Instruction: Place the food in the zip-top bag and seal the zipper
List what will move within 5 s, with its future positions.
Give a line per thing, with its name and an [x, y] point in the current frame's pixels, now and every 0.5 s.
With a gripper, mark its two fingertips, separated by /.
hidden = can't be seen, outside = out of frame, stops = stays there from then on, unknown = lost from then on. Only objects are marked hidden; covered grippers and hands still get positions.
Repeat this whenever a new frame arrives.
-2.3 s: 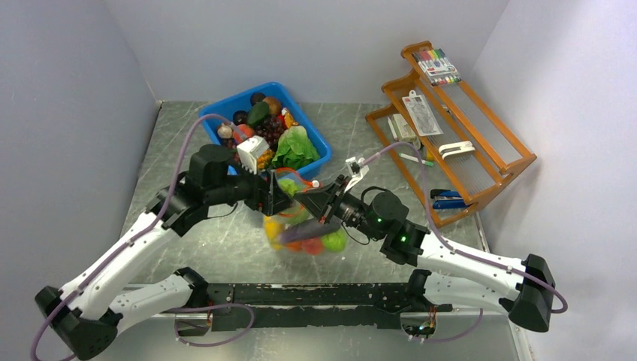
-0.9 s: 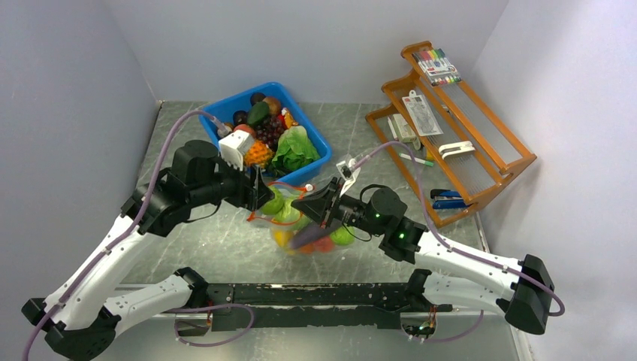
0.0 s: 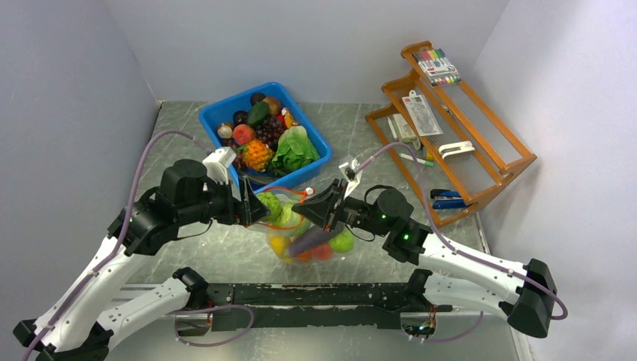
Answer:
clear zip-top bag of toy food with orange zipper: [301, 225] [300, 220] [302, 211] [304, 210] [306, 214] [305, 215] [305, 214] [305, 209] [305, 202] [308, 205] [312, 210]
robot's left gripper: [248, 208]/[269, 210] [268, 205]/[279, 206] [255, 191]/[268, 194] [252, 210]/[259, 210] [258, 205]/[266, 205] [258, 201]/[266, 201] [269, 207]/[271, 207] [257, 183]/[258, 184] [256, 177]/[258, 178] [256, 175]/[266, 179] [260, 194]/[270, 199]
robot's right gripper: [293, 206]/[293, 205] [289, 206]/[289, 206] [295, 199]/[295, 198] [305, 192]/[305, 191] [304, 194]/[304, 194] [300, 197]/[301, 196] [300, 197]/[300, 196] [304, 183]/[305, 182] [314, 175]/[314, 175] [311, 187]/[312, 187] [312, 189]/[312, 188]

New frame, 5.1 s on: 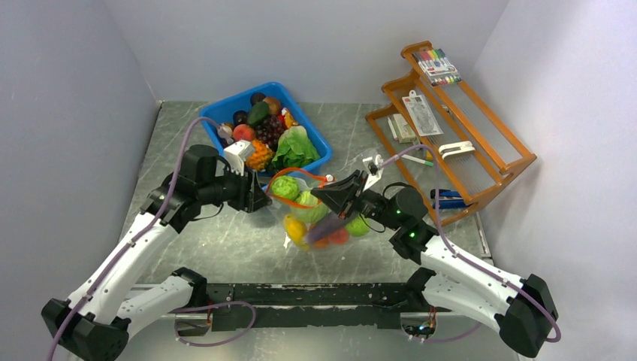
clear zip-top bag of toy food with orange zipper: [313, 210] [312, 212] [311, 214] [312, 221] [309, 220] [306, 219] [311, 226] [313, 226] [294, 210] [303, 209] [314, 209]
robot's left gripper: [261, 195]/[271, 200] [257, 182]/[270, 194] [253, 199]/[262, 205] [257, 199]/[264, 202] [259, 206]/[267, 209] [252, 194]/[261, 197] [256, 205]/[266, 209] [270, 217]/[280, 222] [267, 199]/[268, 200] [263, 195]/[264, 196] [264, 192]/[266, 194]
robot's right gripper: [312, 189]/[312, 189] [309, 200]/[309, 199] [311, 202]/[311, 201] [309, 204]/[309, 204] [307, 205]/[307, 204] [307, 206]/[307, 206] [307, 207]/[307, 206] [302, 212]/[302, 212] [304, 201]/[304, 201] [310, 184]/[310, 183] [322, 179]/[323, 179]

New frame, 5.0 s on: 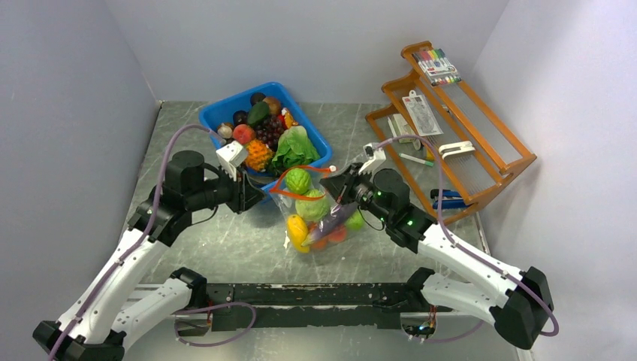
clear zip-top bag of toy food with orange zipper: [315, 209] [305, 215] [298, 223] [297, 227] [297, 229] [298, 230] [298, 231] [299, 230] [303, 227] [307, 225] [306, 223]
robot's left gripper: [263, 191]/[266, 194] [257, 180]/[273, 191] [261, 197]/[275, 209] [275, 192]/[284, 205] [286, 195]/[286, 197] [285, 192]/[287, 198] [285, 186]/[290, 204] [294, 200]/[294, 202] [298, 200]/[298, 202] [306, 189]/[305, 192] [310, 181]/[310, 183]
robot's right gripper: [321, 180]/[322, 180] [311, 190]/[311, 190] [305, 199]/[305, 198] [297, 207]/[297, 207] [299, 195]/[299, 195] [300, 196]/[300, 196] [303, 200]/[303, 199] [302, 197]/[306, 188] [314, 183]/[321, 166] [325, 191]/[325, 172] [316, 192]/[315, 180]

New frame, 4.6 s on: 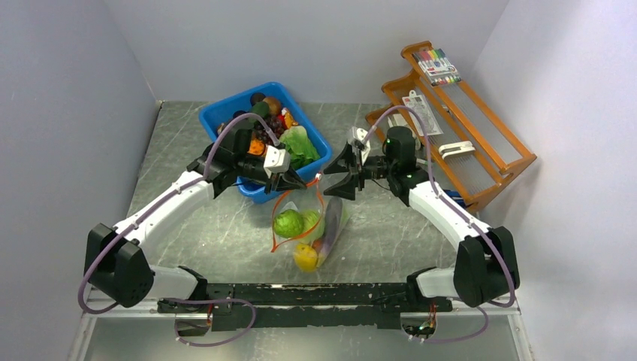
clear zip-top bag of toy food with orange zipper: [309, 224] [303, 221] [294, 215] [294, 215] [294, 216] [295, 216] [299, 220] [301, 228] [301, 230] [301, 230] [302, 222]
robot's left gripper: [308, 186]/[307, 188] [311, 177]/[310, 180] [299, 154]/[302, 167] [276, 167]/[288, 178] [277, 184]/[290, 191] [287, 194]/[291, 196] [296, 196]/[297, 198] [302, 202]/[303, 203] [304, 204]/[304, 205] [298, 197]/[299, 198] [292, 178]/[293, 180]
robot's right gripper: [323, 191]/[323, 172] [315, 187]/[315, 183] [319, 184]/[319, 181] [310, 183]/[314, 172] [309, 183]/[313, 172] [311, 184]/[316, 173] [308, 188]/[312, 175] [306, 194]/[307, 180] [305, 205]/[304, 194] [302, 193]/[302, 192] [301, 179]/[301, 179]

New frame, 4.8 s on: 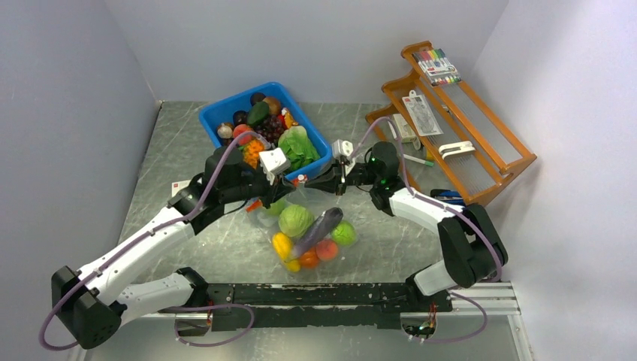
clear zip-top bag of toy food with orange zipper: [303, 225] [300, 216] [298, 207] stops
robot's left gripper: [295, 185]/[296, 187] [287, 165]/[290, 169] [264, 176]/[279, 187] [296, 176]/[301, 197] [308, 184]/[308, 200] [312, 186]/[312, 198] [314, 190]/[314, 194] [314, 191]/[314, 194] [314, 191]/[314, 194] [311, 188]/[310, 191] [308, 188]/[308, 191]
robot's right gripper: [304, 185]/[304, 184] [302, 178]/[302, 177] [314, 203]/[314, 202] [314, 202]/[314, 201] [314, 201]/[314, 200] [314, 200]/[314, 199] [314, 199]/[314, 198] [313, 197]/[313, 190] stops

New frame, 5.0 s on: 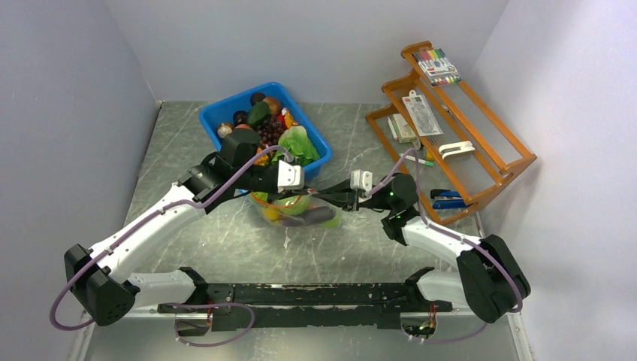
clear zip-top bag of toy food with orange zipper: [295, 207] [295, 206] [294, 206] [293, 206] [294, 210] [297, 210] [290, 213] stops
robot's left gripper: [308, 188]/[308, 191] [308, 190]/[308, 192] [308, 185]/[307, 200] [307, 190]/[307, 193] [305, 193]/[305, 196] [301, 193]/[301, 196] [292, 194]/[292, 197] stops
robot's right gripper: [312, 194]/[312, 193] [309, 192]/[310, 187] [307, 190]/[307, 189] [305, 192]/[305, 191] [307, 195]/[308, 194] [314, 191]/[314, 191] [327, 183]/[327, 182] [325, 191]/[329, 178] [300, 206]/[300, 188] [293, 202]/[293, 201] [314, 191]/[314, 190]

